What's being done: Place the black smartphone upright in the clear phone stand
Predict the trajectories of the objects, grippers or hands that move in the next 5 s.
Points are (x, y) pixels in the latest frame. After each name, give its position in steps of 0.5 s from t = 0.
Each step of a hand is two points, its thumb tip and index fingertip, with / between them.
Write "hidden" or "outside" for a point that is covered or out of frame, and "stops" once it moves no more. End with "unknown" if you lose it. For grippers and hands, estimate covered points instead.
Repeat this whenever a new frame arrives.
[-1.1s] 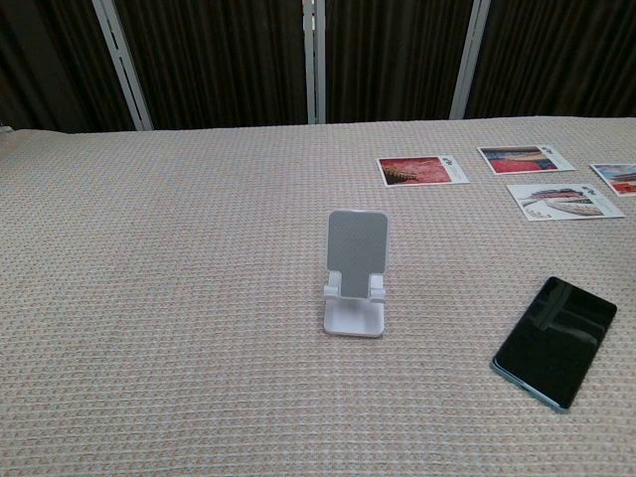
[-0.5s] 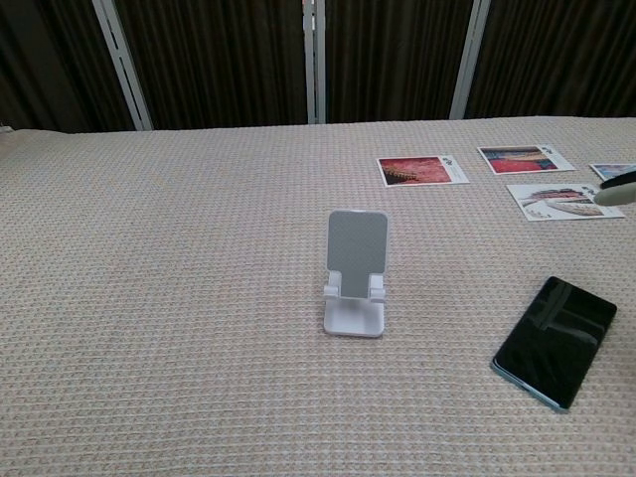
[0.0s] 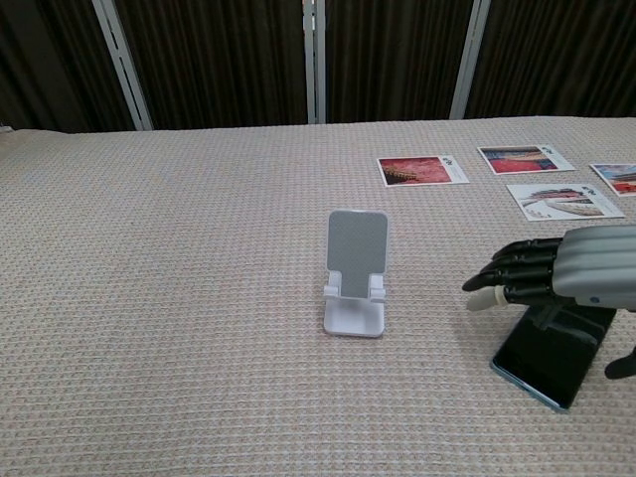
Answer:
black smartphone: (555, 341) (555, 341) (552, 338) (543, 255) (492, 161) (397, 169) (369, 204) (375, 213) (377, 220) (364, 216) (333, 216)
five-fingered robot hand: (606, 373)/(467, 304) (605, 381)/(469, 322) (586, 370)/(490, 339) (575, 288)/(489, 257) (522, 203)/(428, 186) (431, 222)/(336, 215) (405, 255)/(315, 252) (408, 264)/(323, 261) (409, 271)/(324, 270) (403, 270)/(309, 264) (413, 264)/(287, 248)

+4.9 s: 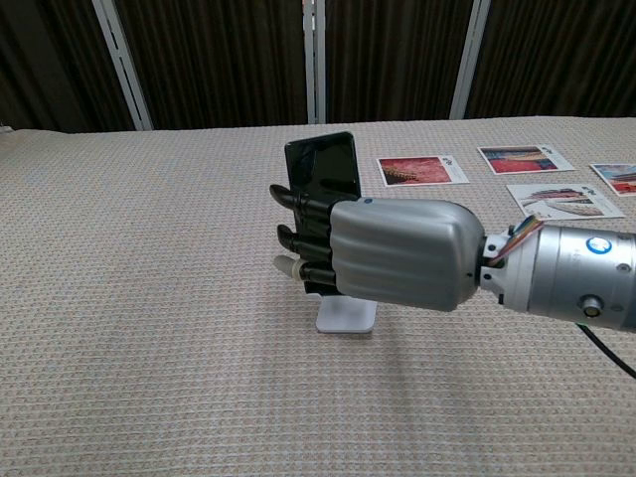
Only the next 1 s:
black smartphone: (328, 216) (355, 220) (359, 220)
five-fingered robot hand: (399, 275)/(274, 261) (469, 221)/(339, 194) (566, 148)/(442, 106)

